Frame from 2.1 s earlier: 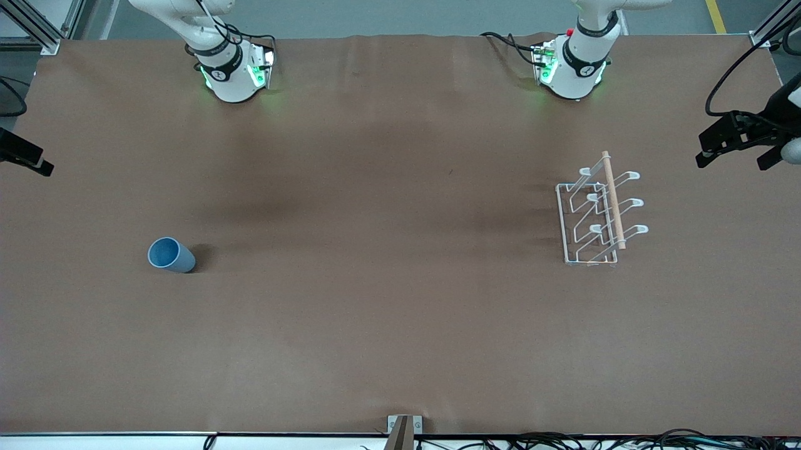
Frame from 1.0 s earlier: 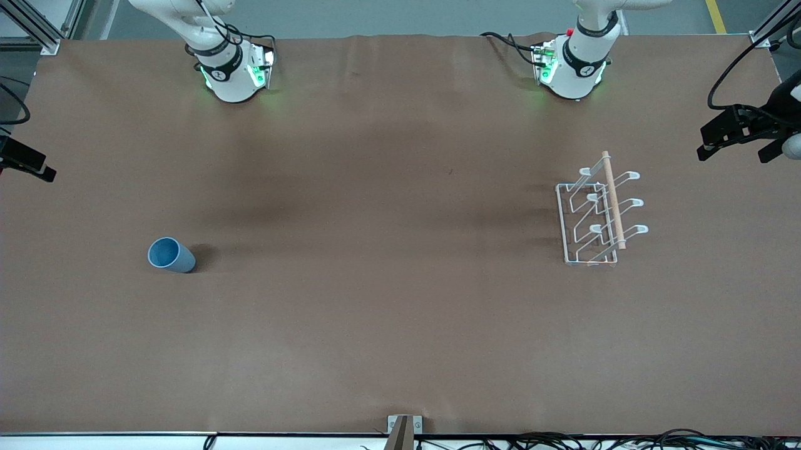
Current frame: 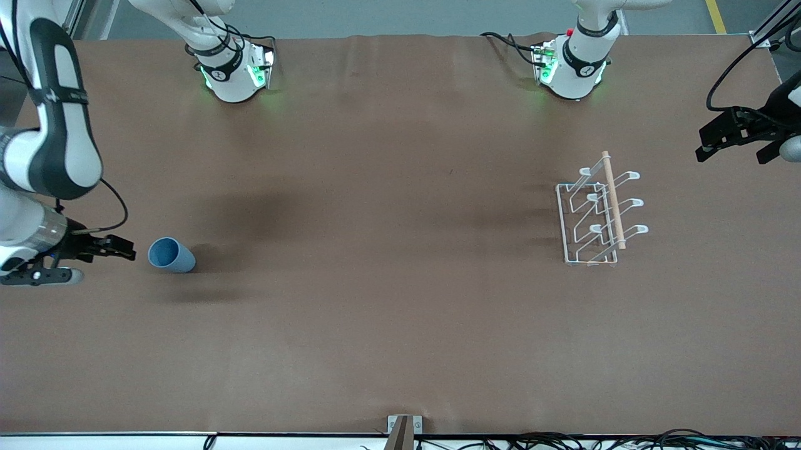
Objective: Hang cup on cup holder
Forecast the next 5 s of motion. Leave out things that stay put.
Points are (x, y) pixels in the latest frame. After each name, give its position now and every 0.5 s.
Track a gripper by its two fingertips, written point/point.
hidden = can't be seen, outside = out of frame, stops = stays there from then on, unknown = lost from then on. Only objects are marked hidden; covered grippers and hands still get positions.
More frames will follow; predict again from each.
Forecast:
blue cup: (171, 255) (171, 255) (171, 255) (183, 246) (208, 224) (265, 195) (341, 176) (407, 162) (421, 159) (426, 157) (428, 156)
robot's left gripper: (701, 157)/(757, 159) (699, 159)/(755, 160) (699, 159)/(755, 160) (698, 159)/(754, 160) (695, 161)/(750, 163) (678, 160)/(734, 167) (615, 140)/(664, 168) (509, 90)/(539, 130) (472, 107)/(495, 149) (437, 119)/(456, 160) (423, 129)/(440, 169)
robot's right gripper: (94, 260)/(134, 257) (128, 264)/(162, 258) (153, 262)/(169, 259) (171, 253)/(173, 253) (197, 222)/(198, 221) (255, 197)/(256, 196) (345, 157)/(346, 157) (407, 152)/(407, 152) (425, 145)/(425, 144) stops

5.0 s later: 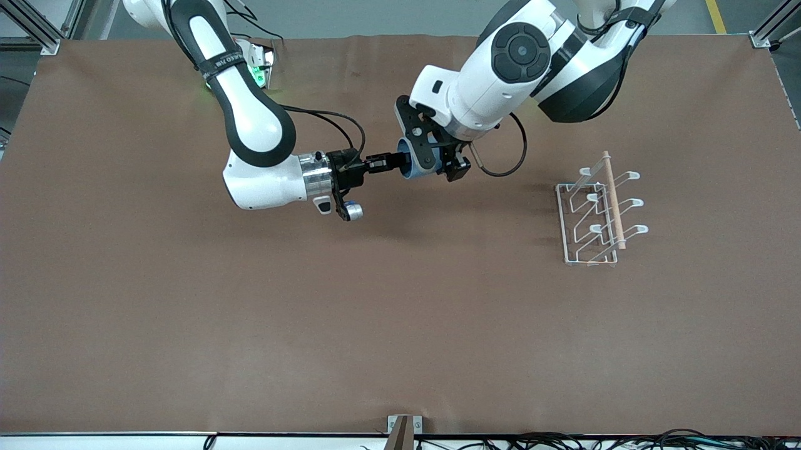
blue cup: (428, 156) (428, 156) (429, 159) (451, 163) (474, 167) (552, 166) (597, 186) (603, 221) (602, 232) (599, 222) (595, 221)
robot's left gripper: (423, 130)/(440, 170) (424, 133)/(440, 172) (424, 143)/(437, 175) (431, 147)/(443, 179) (473, 152)/(485, 183) (552, 151)/(564, 181) (601, 174)/(610, 204) (608, 212)/(611, 242) (614, 220)/(616, 250) (612, 208)/(613, 237) (610, 204)/(611, 235)
robot's right gripper: (424, 146)/(425, 146) (425, 145)/(426, 145) (425, 149)/(425, 149) (419, 153)/(427, 151) (359, 195)/(372, 196) (227, 224)/(244, 227) (94, 223)/(130, 223) (26, 184)/(72, 184) (7, 171)/(55, 173) outside/(45, 173) outside/(49, 172)

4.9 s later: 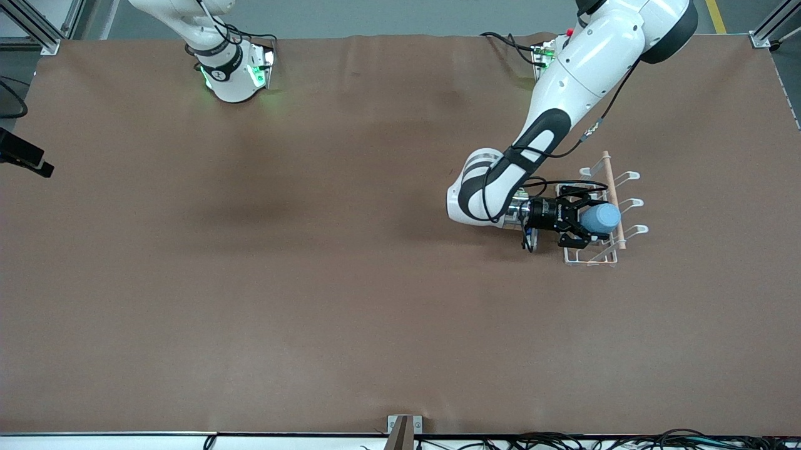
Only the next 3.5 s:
blue cup: (596, 220) (592, 225) (589, 230) stops
robot's left gripper: (610, 205)/(611, 235) (613, 199)/(619, 234) (617, 198)/(649, 222) (625, 200)/(675, 216) (671, 188)/(726, 193) (697, 153)/(758, 154) (713, 145)/(771, 145) (706, 146)/(763, 147)

